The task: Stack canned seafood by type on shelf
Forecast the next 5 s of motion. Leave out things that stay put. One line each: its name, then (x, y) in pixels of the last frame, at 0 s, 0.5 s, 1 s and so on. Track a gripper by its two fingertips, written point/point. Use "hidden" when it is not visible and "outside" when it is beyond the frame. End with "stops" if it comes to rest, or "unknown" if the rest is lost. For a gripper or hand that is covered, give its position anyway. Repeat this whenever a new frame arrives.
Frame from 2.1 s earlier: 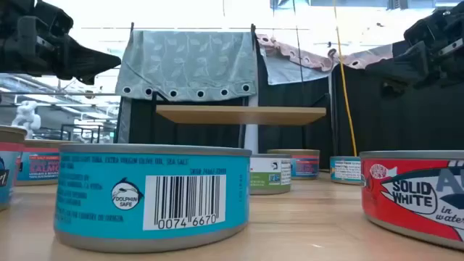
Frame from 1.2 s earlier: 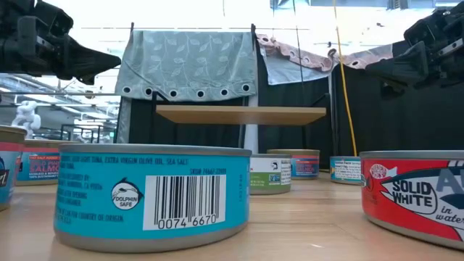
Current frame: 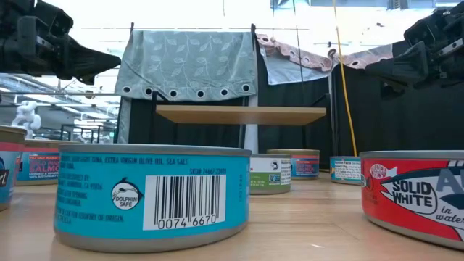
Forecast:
robot's left gripper: (121, 63)/(119, 62) (121, 53)/(120, 52) outside outside outside outside outside (117, 59)/(117, 57) (103, 97)/(104, 96) (93, 119)/(93, 119) (94, 139)/(94, 139)
robot's right gripper: (366, 70)/(366, 70) (366, 70)/(366, 70) (366, 70)/(366, 70) (364, 68)/(364, 68) (364, 67)/(364, 67) outside (357, 68)/(357, 68) (379, 74)/(379, 74) stops

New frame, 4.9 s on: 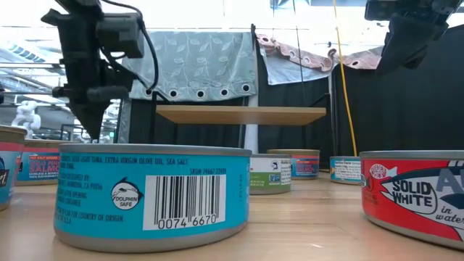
silver can with pale green label: hidden hidden hidden hidden hidden (96, 146) (91, 146) (90, 146) (94, 146) (92, 126) (87, 96)
robot's left gripper: (94, 138)/(94, 138) (91, 147)/(91, 147) (91, 151)/(91, 151) (91, 152)/(91, 152) (67, 167)/(67, 167) (91, 116)/(91, 116) (107, 99)/(85, 102) (110, 119)/(76, 125) (114, 137)/(83, 141) (94, 136)/(81, 137) (140, 38)/(130, 30)
robot's right gripper: (379, 74)/(379, 74) (379, 73)/(379, 73) (379, 73)/(379, 73) (379, 73)/(379, 73) (379, 73)/(379, 73) (379, 73)/(379, 73) (379, 73)/(379, 73) (379, 73)/(379, 73) (384, 68)/(384, 68) (375, 64)/(375, 64) outside

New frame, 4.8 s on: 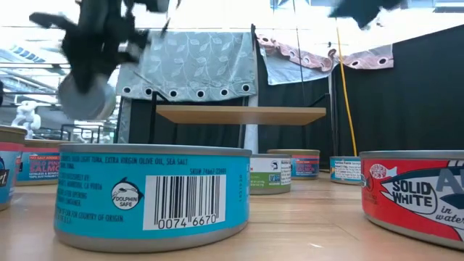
silver can with pale green label: (87, 96) hidden hidden hidden hidden hidden hidden (291, 25) (280, 70) (286, 92) (288, 104)
robot's left gripper: (97, 89)/(84, 86) outside outside outside outside outside outside outside (177, 1)/outside stops
robot's right gripper: (323, 13)/(323, 13) outside outside outside outside outside outside (295, 34)/(297, 28) (284, 78)/(284, 72) (292, 100)/(291, 93) (296, 103)/(297, 93)

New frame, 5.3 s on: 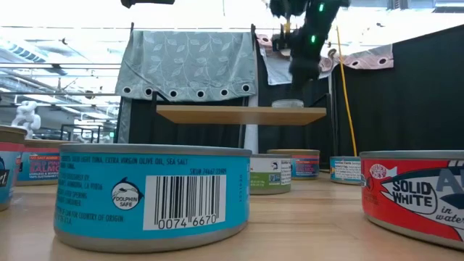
silver can with pale green label: hidden hidden hidden hidden hidden hidden hidden hidden (387, 157) (393, 157) (400, 156)
robot's left gripper: (176, 2)/outside (175, 4)/outside outside outside stops
robot's right gripper: (292, 92)/(293, 83) (299, 73)/(301, 74) (377, 92)/(377, 92) (400, 148)/(400, 148) (396, 155)/(396, 155) (399, 159)/(399, 159) (398, 155)/(398, 155) (401, 156)/(401, 156) (408, 164)/(408, 164) (435, 177)/(435, 177) (360, 92)/(360, 92)

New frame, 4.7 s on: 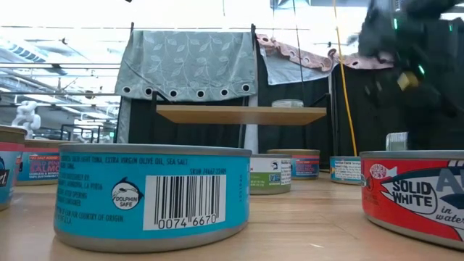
silver can with pale green label: (397, 156) (402, 157) (405, 157) (405, 157) (401, 157) (408, 154) (429, 148) (374, 111) (308, 69) (274, 58) (278, 77)
robot's right gripper: (416, 157)/(416, 157) (368, 83)/(369, 83) (409, 127)/(381, 121) (414, 133)/(382, 126) (412, 148)/(379, 145) (412, 151)/(393, 150) (429, 141)/(417, 141) (303, 8)/(296, 26) (259, 7)/(261, 15) (279, 46)/(283, 52) (280, 73)/(284, 80)

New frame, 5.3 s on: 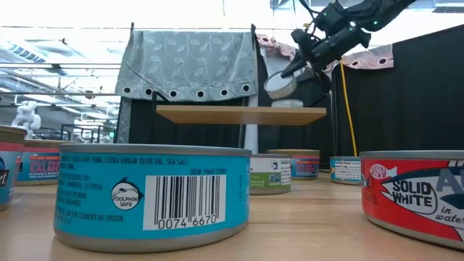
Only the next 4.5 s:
silver can with pale green label: (281, 85) (284, 89) (287, 92) stops
robot's left gripper: outside outside outside outside outside outside (161, 22)/outside (184, 40)/(169, 12) (229, 49)/(230, 27) (288, 17)/outside
robot's right gripper: (281, 77)/(286, 84) (284, 82)/(291, 91) (283, 83)/(295, 94) (284, 70)/(297, 83) (340, 19)/(344, 38) (389, 76)/(388, 89) (448, 134)/(448, 134) (453, 136)/(453, 136) (463, 163)/(463, 163) (460, 167)/(460, 167)

